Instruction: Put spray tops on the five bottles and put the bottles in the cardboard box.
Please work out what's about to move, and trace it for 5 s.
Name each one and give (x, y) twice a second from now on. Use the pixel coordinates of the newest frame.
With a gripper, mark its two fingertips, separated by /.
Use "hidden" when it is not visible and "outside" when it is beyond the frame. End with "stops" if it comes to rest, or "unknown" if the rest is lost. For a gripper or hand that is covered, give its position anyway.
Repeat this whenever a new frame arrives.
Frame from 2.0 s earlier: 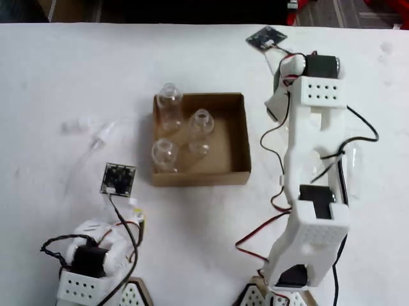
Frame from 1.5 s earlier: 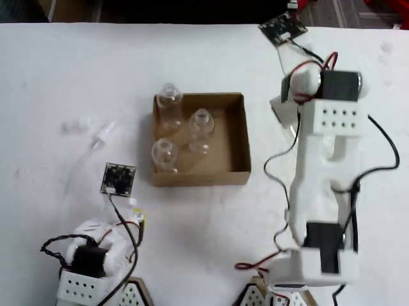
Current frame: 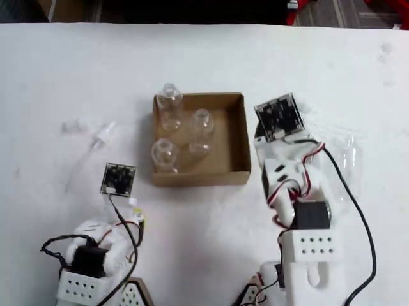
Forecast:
clear plastic bottle: hidden (279, 104) (252, 85) (234, 87) (229, 97) (226, 105) stops
right gripper: (281, 121)/(293, 118) (272, 83)/(290, 81) (262, 62)/(278, 62) (239, 60)/(254, 60) (231, 71)/(245, 71) (224, 80)/(238, 78) (224, 80)/(238, 78) (223, 81)/(237, 79) (222, 86)/(236, 85) (222, 83)/(235, 82) (221, 83)/(235, 81)

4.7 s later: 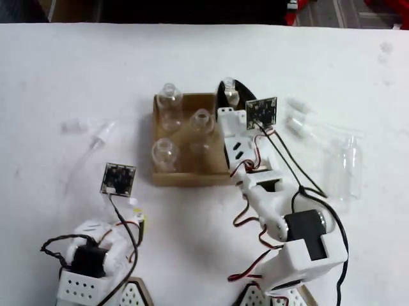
right gripper: (222, 81)/(235, 80) (221, 84)/(235, 82) (221, 84)/(235, 83) (223, 86)/(244, 83) (225, 80)/(248, 76) (243, 78)/(268, 75) (285, 91)/(313, 91) (333, 127)/(360, 134) (336, 157)/(360, 167) (329, 170)/(355, 180) (331, 178)/(356, 188)

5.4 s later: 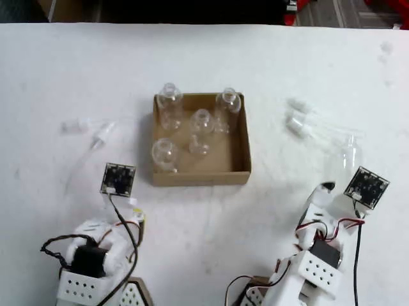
right gripper: (335, 183)/(359, 194) (351, 185)/(372, 201) (361, 181)/(380, 200) (386, 182)/(399, 202) (353, 192)/(360, 194) (320, 201)/(321, 187) (318, 192)/(324, 171) (338, 175)/(349, 153) (346, 158)/(363, 146) (350, 143)/(374, 141) (342, 139)/(367, 140)

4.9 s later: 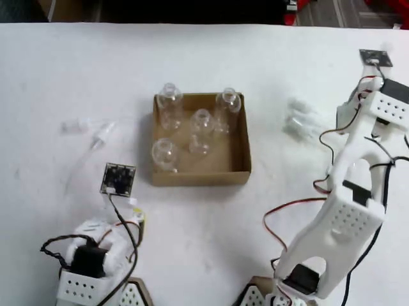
clear plastic bottle: (350, 168) (350, 168) (352, 168) (355, 168) (364, 165) (369, 161) hidden hidden (245, 135) (237, 139) (231, 143)
right gripper: (343, 138)/(367, 140) (342, 139)/(364, 141) (344, 139)/(364, 141) (350, 139)/(365, 140) (362, 134)/(375, 136) (372, 124)/(386, 126) (366, 114)/(382, 114) (301, 107)/(317, 106) (247, 104)/(263, 102) (238, 112)/(253, 109) (229, 119)/(245, 116)

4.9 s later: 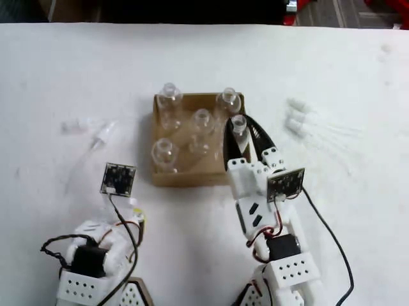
clear plastic bottle: (231, 142) (229, 147) (228, 152) (231, 151) (233, 151) (234, 151) (234, 152) (235, 153) stops
right gripper: (230, 118)/(245, 115) (227, 124)/(243, 122) (224, 129)/(240, 129) (229, 130)/(245, 128) (232, 130)/(248, 128) (232, 131)/(249, 128) (231, 133)/(252, 129) (230, 134)/(255, 129) (230, 135)/(256, 128) (230, 138)/(256, 131) (232, 134)/(260, 125)

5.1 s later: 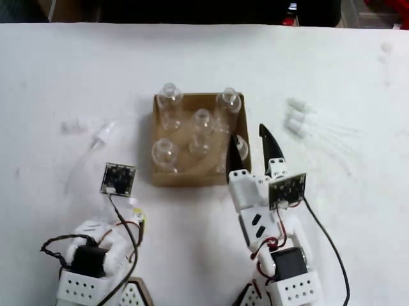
left gripper: (129, 209)/(136, 210) (129, 209)/(136, 210) (129, 209)/(136, 210) (129, 209)/(136, 210) (129, 209)/(136, 210) (129, 209)/(136, 210) (129, 209)/(136, 210) (150, 210)/(156, 212) (46, 171)/(52, 169) outside outside
right gripper: (233, 133)/(261, 124) (318, 148)/(346, 154) (340, 161)/(368, 172) (320, 173)/(347, 181) (300, 184)/(327, 189) (298, 187)/(325, 191) stops

